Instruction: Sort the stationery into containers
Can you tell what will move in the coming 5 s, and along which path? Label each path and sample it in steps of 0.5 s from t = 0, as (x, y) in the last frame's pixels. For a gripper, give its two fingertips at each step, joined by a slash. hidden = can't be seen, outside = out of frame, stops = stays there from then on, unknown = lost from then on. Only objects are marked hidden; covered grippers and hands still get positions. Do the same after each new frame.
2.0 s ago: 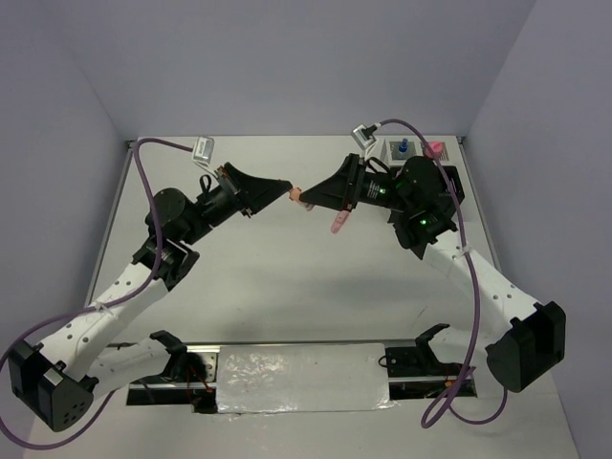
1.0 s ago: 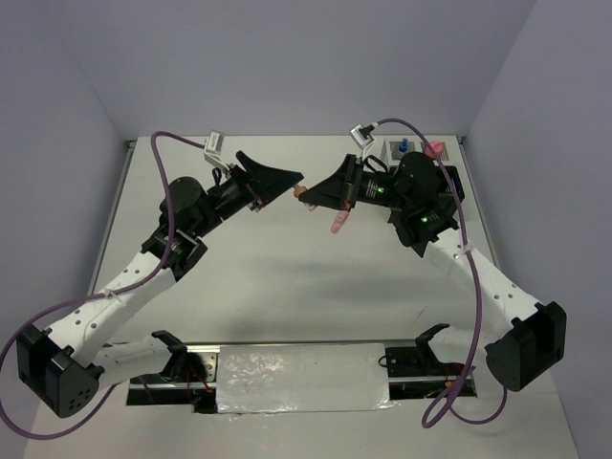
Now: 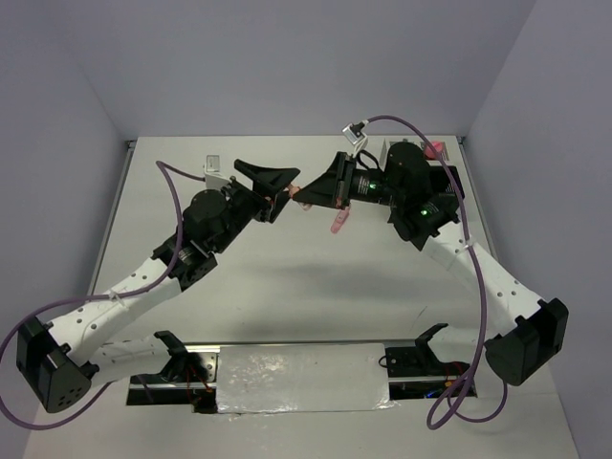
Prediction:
orange correction tape pen: (300, 198) (297, 194) (293, 191) (280, 197) (277, 200) (277, 197) (276, 195) (266, 189) (263, 190) (369, 177) (414, 181)
robot's left gripper: (290, 190)/(295, 168) (286, 183)/(292, 159) (286, 201)/(296, 172) (285, 190)/(290, 162) (271, 166)/(272, 159) (276, 163)/(277, 159) (279, 160)/(280, 156) (275, 147)/(275, 144) (265, 157)/(269, 148) (229, 152)/(252, 132) (257, 202)/(284, 192)
robot's right gripper: (294, 196)/(295, 196) (294, 199)/(296, 200) (288, 189)/(289, 189) (273, 200)/(274, 200) (278, 205)/(279, 205) (277, 204)/(278, 203) (275, 197)/(276, 197) (260, 179)/(262, 180) (253, 187)/(254, 187) (351, 185)/(354, 187) (438, 190)/(441, 193)

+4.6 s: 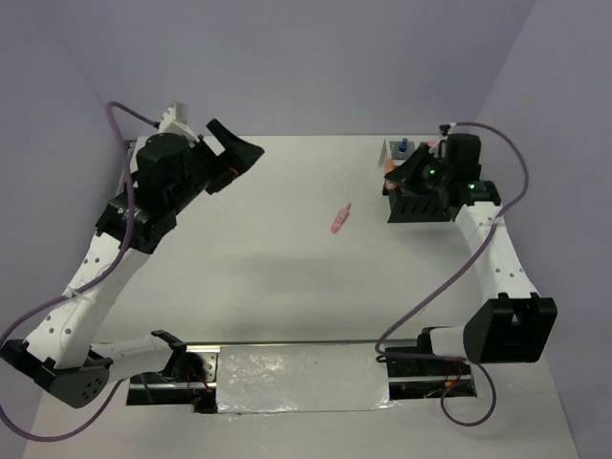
orange correction tape pen: (389, 174) (419, 183) (444, 190) hidden hidden hidden hidden hidden hidden hidden hidden
robot's left gripper: (237, 167)/(262, 149) (262, 203)/(288, 194) (268, 208)/(294, 204) (306, 227)/(333, 228) (327, 205)/(354, 212) (324, 214)/(345, 223) (336, 221)/(344, 224) (320, 207)/(328, 207) (294, 191)/(301, 184) stops
robot's right gripper: (386, 178)/(389, 180) (438, 189)/(441, 192) (434, 179)/(450, 198) (423, 172)/(445, 193) (395, 207)/(420, 222) (386, 208)/(412, 221) (383, 208)/(408, 220) (365, 208)/(388, 213) (307, 216)/(328, 211) (298, 199)/(313, 198) (296, 197)/(297, 197)

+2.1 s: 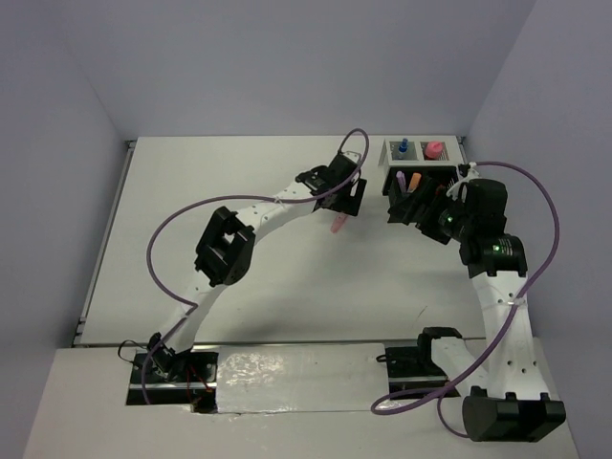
robot's left gripper: (327, 203)/(353, 210) (327, 216)/(344, 223) (333, 224)/(340, 227) (314, 190)/(322, 187) (293, 193)/(300, 186) (295, 193)/(301, 186) (289, 196)/(307, 178) (294, 168)/(309, 168) (307, 174)/(310, 183) (303, 174)/(303, 178) (316, 187)/(311, 192)
robot's right gripper: (391, 210)/(416, 223) (384, 207)/(410, 220) (383, 207)/(408, 219) (348, 214)/(371, 215) (304, 211)/(324, 208) (295, 199)/(310, 197) (296, 195)/(298, 195) (327, 196)/(328, 196) (329, 204)/(330, 205) (332, 221)/(332, 220) (332, 224)/(332, 223)

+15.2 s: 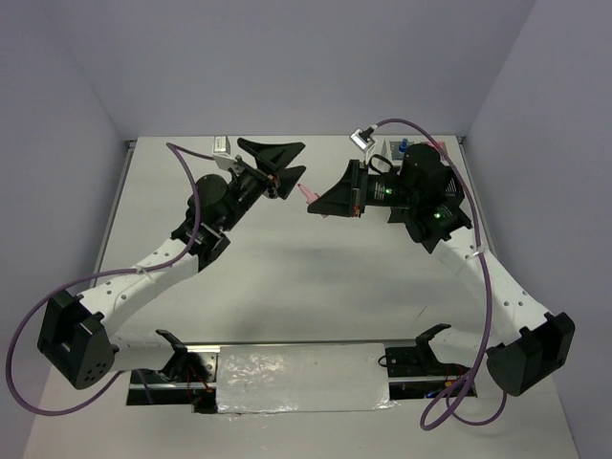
pink correction tape pen: (313, 200) (312, 186) (309, 188) (305, 194) (306, 194) (307, 195) (306, 194) (306, 191) (302, 178) (307, 186) (412, 178)
robot's left gripper: (304, 166)/(302, 144) (305, 188)/(302, 157) (313, 184)/(305, 152) (309, 166)/(301, 142) (305, 153)/(303, 146) (305, 157)/(305, 153) (305, 156)/(305, 152) (307, 152)/(307, 149) (308, 138)/(307, 136) (294, 157)/(309, 141) (212, 184)/(239, 166)
robot's right gripper: (308, 208)/(309, 208) (307, 193)/(308, 192) (303, 192)/(303, 191) (307, 210)/(308, 209) (307, 209)/(308, 209) (308, 206)/(308, 206) (307, 206)/(308, 206) (306, 201)/(307, 201) (297, 182)/(296, 183) (298, 193)/(299, 193) (412, 174)/(414, 177)

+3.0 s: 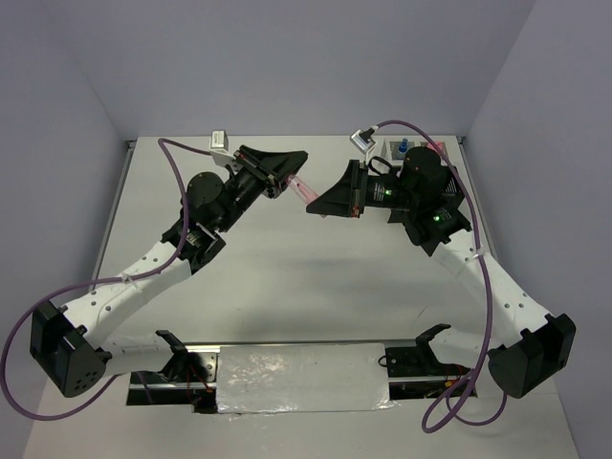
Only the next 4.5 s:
pink correction tape pen: (306, 194) (306, 190) (301, 177) (308, 188) (421, 178) (438, 181) hidden hidden hidden hidden
robot's left gripper: (305, 156)/(305, 152) (307, 151)/(307, 148) (306, 137)/(306, 135) (286, 155)/(303, 138) (212, 187)/(239, 170) (220, 209)/(250, 200) (228, 209)/(258, 202) (213, 190)/(245, 181) (157, 195)/(194, 185) (141, 230)/(179, 219)
robot's right gripper: (307, 206)/(308, 206) (306, 200)/(306, 200) (296, 181)/(296, 181) (302, 194)/(303, 195) (416, 177)/(419, 180) (433, 186)/(435, 190) (433, 179)/(441, 195) (428, 164)/(446, 188) (425, 201)/(462, 201) (454, 241)/(496, 246)

